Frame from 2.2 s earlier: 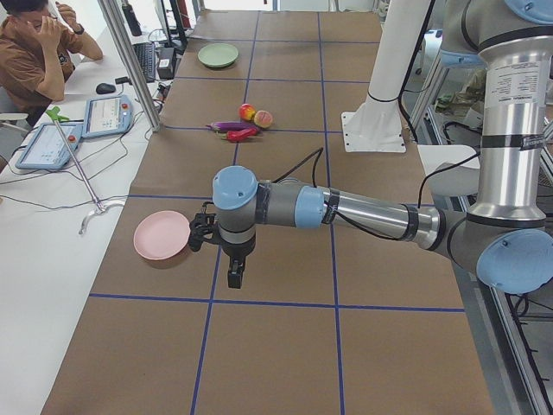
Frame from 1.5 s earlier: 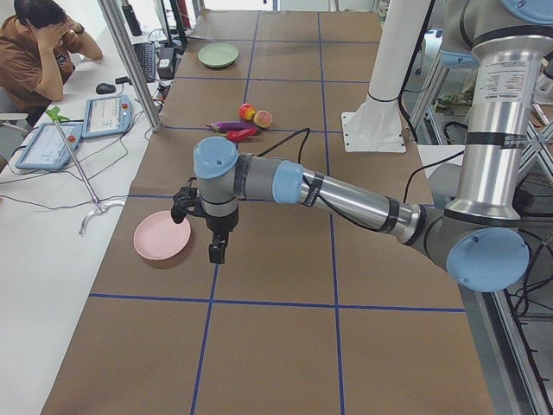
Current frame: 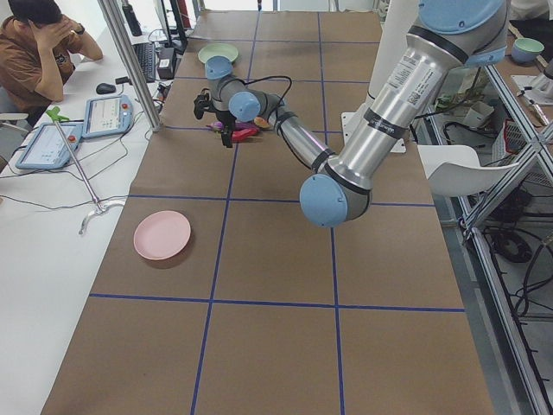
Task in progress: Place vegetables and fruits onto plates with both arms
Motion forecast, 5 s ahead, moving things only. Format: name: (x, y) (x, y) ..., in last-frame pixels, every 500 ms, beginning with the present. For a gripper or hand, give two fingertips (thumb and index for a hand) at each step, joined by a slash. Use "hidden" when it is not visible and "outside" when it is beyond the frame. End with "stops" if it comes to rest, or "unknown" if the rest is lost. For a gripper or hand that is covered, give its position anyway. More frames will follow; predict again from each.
red chili pepper: (240, 135) (240, 135) (240, 135) (240, 135) (240, 135) (240, 135) (232, 135) (215, 135) (198, 136) (184, 160) (169, 186)
hand on the left: (31, 22)/(60, 22) (27, 21)/(49, 21) (23, 21)/(38, 20) (32, 31)/(42, 29) (59, 54)/(67, 51) (86, 77)/(93, 72) (101, 89)/(106, 83) (103, 90)/(108, 84) stops
robot's left gripper: (229, 148)/(233, 129) (234, 136)/(235, 120) (237, 138)/(237, 125) (238, 139)/(239, 129) (240, 140)/(240, 132) (244, 141)/(244, 133) (237, 138)/(237, 134) (211, 138)/(210, 133) (205, 141)/(204, 135) (200, 155)/(200, 150) (172, 199)/(172, 193)
robot's right gripper: (260, 13)/(260, 7) (258, 19)/(257, 13) (256, 25)/(256, 20) (256, 26)/(256, 20) (256, 26)/(256, 20) (256, 25)/(256, 20) (252, 26)/(253, 21) (245, 43)/(247, 38) (246, 71)/(249, 64) (240, 95)/(244, 86) (237, 108)/(242, 99)

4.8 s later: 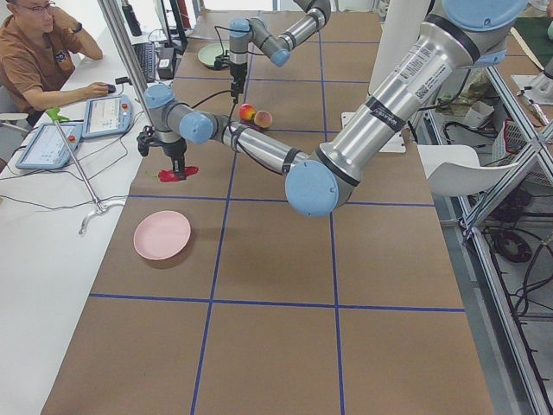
red chili pepper: (175, 174) (160, 201) (153, 216) (152, 219) (155, 228) (154, 237) (153, 247) stops
red-yellow pomegranate: (247, 112) (247, 112) (247, 112) (247, 112) (238, 101) (228, 86) (218, 69) (214, 56) (211, 43) stops
robot's left gripper: (184, 178)/(184, 172) (163, 214)/(164, 209) (160, 223)/(160, 217) (158, 227)/(159, 221) (159, 233)/(160, 228) (161, 242)/(162, 237) (154, 241)/(158, 230) (150, 201)/(155, 185) (186, 138)/(188, 124) (219, 123)/(221, 110) (227, 129)/(230, 116)
robot's right gripper: (237, 104)/(242, 95) (241, 113)/(245, 103) (244, 116)/(248, 106) (246, 117)/(250, 107) (239, 108)/(244, 100) (227, 92)/(232, 84) (216, 72)/(221, 64) (211, 51)/(213, 42) (208, 45)/(209, 35) (211, 45)/(212, 35) (215, 47)/(215, 37)

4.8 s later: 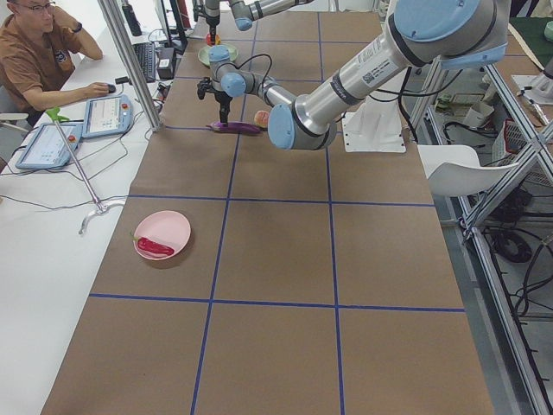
purple eggplant: (235, 127) (235, 127) (235, 127) (235, 127) (235, 127) (234, 126) (221, 121) (203, 120) (185, 119) (157, 143) (135, 163)
robot's left gripper: (225, 126)/(227, 113) (229, 131)/(232, 118) (233, 131)/(236, 118) (235, 132)/(237, 121) (236, 132)/(237, 124) (235, 130)/(236, 125) (223, 124)/(223, 119) (207, 118)/(207, 113) (183, 126)/(183, 121) (154, 149)/(156, 143) (131, 178)/(134, 173)
robot's right gripper: (214, 46)/(214, 36) (217, 48)/(217, 38) (217, 48)/(217, 38) (218, 49)/(218, 39) (218, 49)/(218, 39) (213, 46)/(212, 34) (211, 44)/(212, 33) (216, 57)/(219, 48) (228, 82)/(232, 74) (239, 100)/(245, 91) (251, 113)/(256, 104)

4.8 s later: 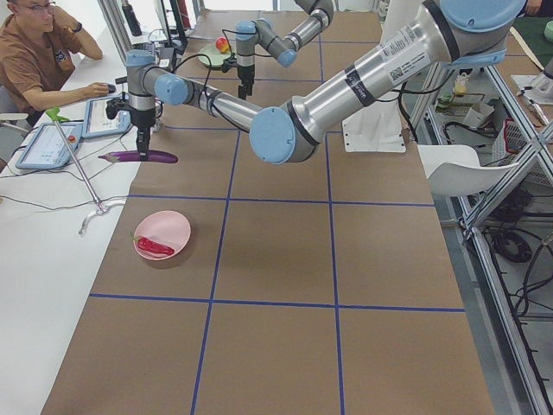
purple eggplant: (141, 156) (128, 171) (116, 185) (115, 194) (120, 203) (132, 215) (139, 225) (143, 231) stops
pink peach: hidden hidden hidden hidden (255, 109) (247, 100) (241, 94) (233, 82) (221, 61) (209, 46) (205, 43)
robot's left gripper: (141, 165)/(143, 160) (121, 189)/(123, 185) (117, 192)/(119, 188) (116, 196)/(119, 192) (123, 206)/(126, 203) (134, 217)/(137, 214) (139, 228)/(143, 226) (129, 215)/(142, 210) (126, 199)/(141, 195) (133, 178)/(148, 172) (164, 175)/(177, 162)
robot's right gripper: (246, 108)/(251, 99) (256, 119)/(261, 109) (260, 124)/(266, 113) (260, 123)/(265, 115) (252, 114)/(258, 106) (243, 104)/(249, 97) (238, 99)/(244, 93) (231, 91)/(237, 85) (217, 69)/(222, 61) (205, 53)/(208, 43) (206, 48)/(207, 37)

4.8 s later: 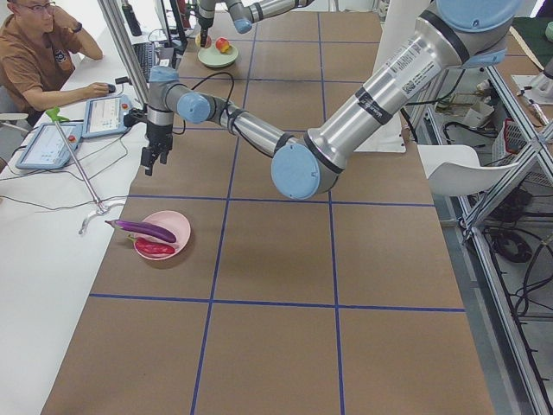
pink peach: (203, 41) (208, 46) (214, 52) (219, 57) hidden hidden (219, 58) stops
robot's left gripper: (148, 175)/(162, 164) (180, 174)/(192, 159) (190, 168)/(202, 152) (189, 167)/(202, 151) (189, 177)/(204, 160) (203, 217)/(220, 194) (229, 256)/(241, 227) (250, 292)/(258, 260) (251, 304)/(257, 272) (244, 306)/(250, 275) (245, 309)/(250, 279)
robot's right gripper: (204, 49)/(205, 39) (213, 52)/(213, 42) (220, 59)/(220, 49) (219, 53)/(219, 42) (231, 30)/(231, 20) (252, 13)/(251, 6) (264, 2)/outside (271, 6)/(273, 1) stops

